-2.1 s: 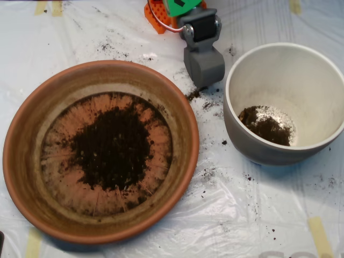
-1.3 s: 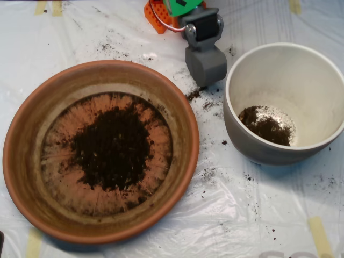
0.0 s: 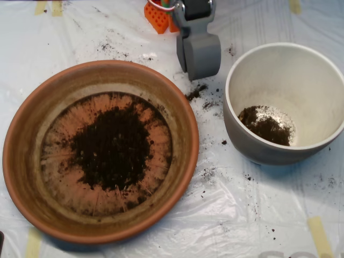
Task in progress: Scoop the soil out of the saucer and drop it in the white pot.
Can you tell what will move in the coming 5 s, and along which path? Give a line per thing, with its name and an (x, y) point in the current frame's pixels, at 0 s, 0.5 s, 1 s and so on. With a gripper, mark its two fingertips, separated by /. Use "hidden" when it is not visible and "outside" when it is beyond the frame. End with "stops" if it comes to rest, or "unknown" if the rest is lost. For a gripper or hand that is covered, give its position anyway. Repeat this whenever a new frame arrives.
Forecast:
gripper: (201, 74)/(204, 74) (176, 67)/(178, 66) (144, 84)/(141, 93) (133, 105)/(122, 131) (135, 114)/(125, 166) (132, 133)/(125, 181) (141, 136)/(140, 181) (138, 134)/(132, 175) (133, 143)/(131, 159) (135, 139)/(135, 140) (150, 121)/(150, 122)

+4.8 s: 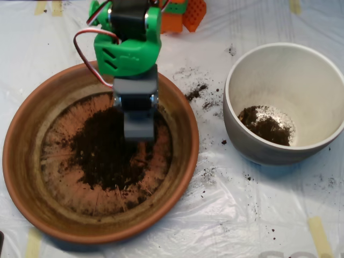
gripper: (141, 130)/(141, 132) (175, 107)/(176, 108) (236, 96)/(237, 96) (280, 85)/(281, 86) (276, 86)/(320, 104) (278, 86)/(319, 103) (274, 80)/(318, 98) (176, 97)/(178, 123) (123, 112)/(100, 148) (115, 116)/(89, 160) (118, 130)/(97, 177)

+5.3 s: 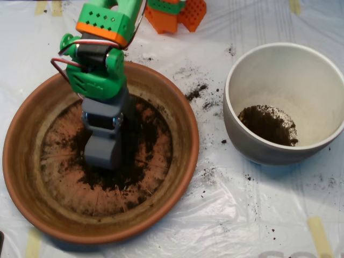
gripper: (118, 135)/(107, 162) (115, 136)/(113, 142) (127, 130)/(125, 136) (155, 112)/(155, 118) (169, 110)/(169, 115) (241, 100)/(246, 104) (284, 96)/(317, 116) (273, 90)/(308, 112) (200, 98)/(207, 123) (116, 124)/(102, 154) (98, 110)/(73, 146)

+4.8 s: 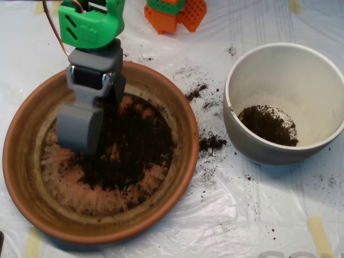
gripper: (101, 116)/(80, 148) (100, 107)/(72, 141) (99, 113)/(73, 149) (97, 128)/(84, 147) (99, 125)/(99, 126) (126, 114)/(126, 114) (193, 100)/(193, 100) (272, 79)/(273, 79) (269, 90)/(295, 106) (265, 82)/(309, 110) (169, 94)/(165, 130)

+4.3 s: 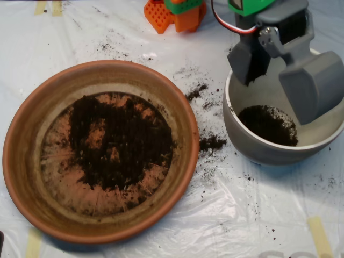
gripper: (269, 86)/(315, 112) (215, 79)/(233, 109) (145, 116)/(140, 159) (146, 114)/(146, 155) (145, 112)/(142, 152) (142, 131)/(141, 172) (139, 137)/(139, 140) (143, 124)/(143, 125) (178, 105)/(178, 105) (231, 85)/(231, 85) (289, 81)/(307, 88)

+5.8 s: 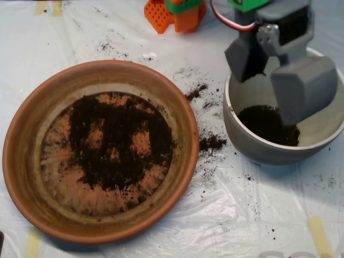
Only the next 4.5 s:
gripper: (262, 87)/(298, 113) (175, 96)/(173, 129) (131, 115)/(115, 159) (132, 122)/(122, 184) (122, 131)/(116, 173) (120, 123)/(115, 151) (129, 119)/(129, 119) (142, 114)/(142, 114) (183, 96)/(183, 96) (256, 76)/(256, 76)

